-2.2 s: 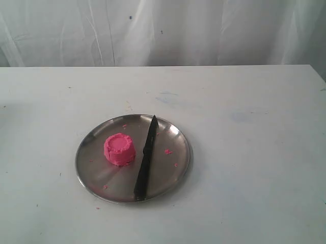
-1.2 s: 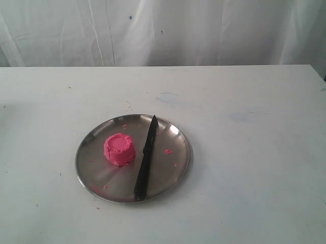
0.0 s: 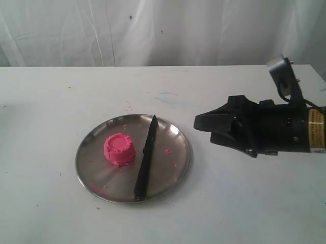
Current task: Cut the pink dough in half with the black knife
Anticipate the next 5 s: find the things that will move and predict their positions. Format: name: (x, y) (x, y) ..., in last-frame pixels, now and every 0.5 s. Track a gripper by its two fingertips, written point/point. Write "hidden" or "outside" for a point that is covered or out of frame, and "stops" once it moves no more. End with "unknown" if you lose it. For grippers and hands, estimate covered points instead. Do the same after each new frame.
black knife: (146, 160) (146, 160) (146, 160) (146, 160) (142, 160) (137, 161) (144, 160) (156, 137) (163, 123) (152, 131) (141, 143)
robot's right gripper: (192, 122)/(207, 136) (149, 142)/(167, 151) (135, 152)/(154, 156) (133, 161)/(154, 162) (129, 164)/(150, 165) (131, 171)/(140, 172) (144, 166)/(152, 166) (153, 151)/(159, 149) (173, 122)/(177, 118) (161, 132)/(165, 126) (151, 147)/(154, 140)

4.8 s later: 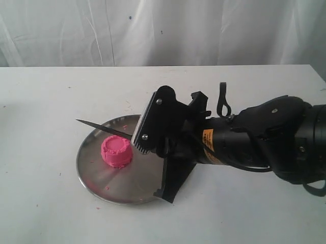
black knife: (139, 141) (144, 146) (146, 147) (144, 149) (143, 150) (140, 148) (140, 151) stops
robot's left gripper: outside outside outside outside outside (44, 119)/(46, 118) (57, 129)/(71, 125) (83, 112)/(92, 110) (103, 128)/(105, 127) (106, 125)/(107, 125) (104, 129)/(106, 129)
robot's right gripper: (150, 147)/(153, 140) (151, 152)/(155, 146) (151, 153)/(155, 147) (146, 148)/(150, 143) (147, 155)/(150, 149) (145, 155)/(149, 149) (144, 157)/(148, 151) stops

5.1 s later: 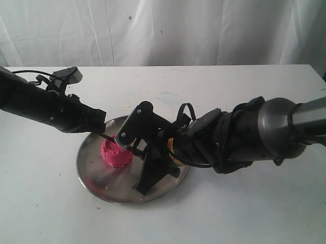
black knife: (140, 154) (139, 154) (139, 154) (139, 155) (139, 157) (139, 159) (139, 160) stops
robot's left gripper: (103, 128)/(105, 128) (103, 136)/(105, 136) (103, 137)/(104, 137) (100, 116)/(101, 116) (103, 126)/(105, 126) (105, 137)/(107, 137) (105, 138)/(107, 138) (105, 141)/(107, 141) (102, 126)/(104, 125) (100, 131)/(101, 131) (106, 127)/(108, 127)
robot's right gripper: (144, 158)/(147, 153) (142, 158)/(145, 153) (140, 159)/(144, 154) (140, 161)/(144, 155) (141, 161)/(144, 156) (140, 161)/(144, 156) (142, 168)/(145, 163) (142, 170)/(145, 165) stops

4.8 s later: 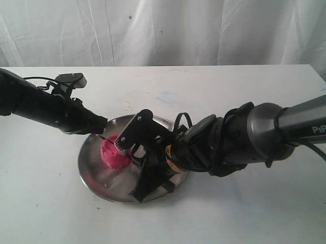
black knife: (137, 162) (137, 161) (136, 165) (136, 165) (138, 167) (139, 168) (139, 168) (139, 166) (139, 164) (139, 166) (141, 168)
robot's left gripper: (102, 129)/(103, 129) (107, 137)/(108, 137) (108, 142)/(109, 142) (108, 139)/(109, 139) (107, 138)/(108, 138) (107, 139)/(108, 139) (107, 139)/(108, 139) (107, 139)/(108, 139) (107, 139)/(108, 139) (104, 120)/(105, 120) (104, 119)/(106, 119)
robot's right gripper: (140, 170)/(143, 166) (140, 170)/(143, 165) (137, 172)/(141, 168) (138, 173)/(138, 172) (138, 171)/(144, 165) (140, 162)/(152, 151) (138, 175)/(151, 161) (144, 180)/(151, 172) (146, 178)/(151, 172) (146, 179)/(151, 173) (146, 183)/(151, 177)

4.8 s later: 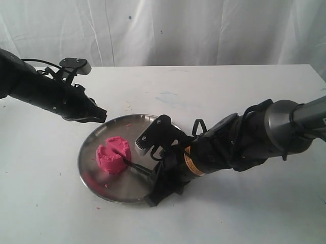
black knife: (141, 169) (141, 166) (146, 162) (153, 156) (145, 155) (142, 157) (141, 160) stops
robot's left gripper: (104, 118)/(105, 119) (105, 120)/(106, 120) (105, 116)/(106, 116) (105, 112)/(107, 113) (100, 82)/(101, 82) (63, 64)/(65, 64) (21, 58)/(23, 58) outside outside outside outside
robot's right gripper: (149, 183)/(153, 177) (147, 179)/(152, 173) (151, 175)/(156, 169) (158, 168)/(163, 162) (153, 170)/(159, 165) (145, 176)/(151, 171) (133, 166)/(148, 153) (145, 156)/(147, 154) (185, 172)/(185, 172) (192, 172)/(192, 172) (236, 139)/(236, 139)

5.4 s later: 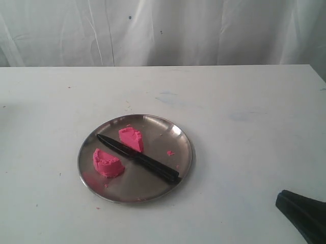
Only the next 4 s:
robot's right gripper: (274, 199)/(274, 199) (287, 210)/(287, 210) stops

